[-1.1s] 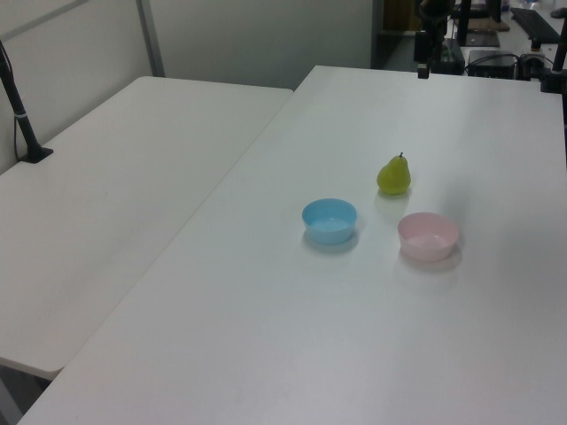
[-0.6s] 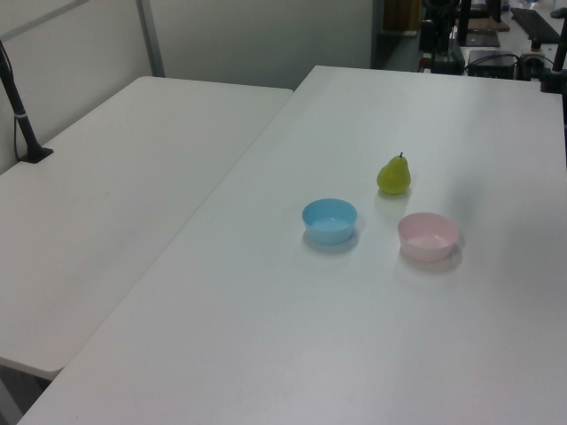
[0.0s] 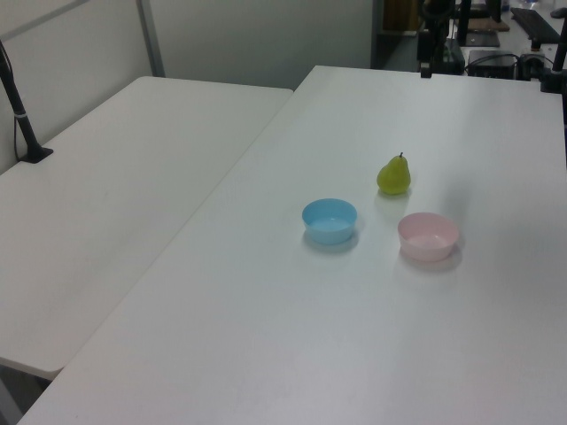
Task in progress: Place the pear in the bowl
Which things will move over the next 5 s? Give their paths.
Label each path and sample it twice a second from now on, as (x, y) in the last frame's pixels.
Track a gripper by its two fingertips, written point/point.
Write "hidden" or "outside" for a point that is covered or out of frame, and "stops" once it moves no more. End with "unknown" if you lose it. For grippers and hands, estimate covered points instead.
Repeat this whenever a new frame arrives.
green pear: (394, 176) (394, 176) (394, 176) (394, 177) (394, 155) (401, 136) (415, 158) (422, 204) (424, 232) stops
black robot gripper: (426, 76)/(423, 60) (411, 128)/(405, 113) (395, 170)/(389, 158) (389, 186)/(384, 175) (389, 165)/(385, 154) (397, 146)/(393, 133) (412, 170)/(407, 154) (422, 213)/(415, 197) (421, 230)/(413, 212) (408, 172)/(402, 154) (401, 120)/(396, 104)

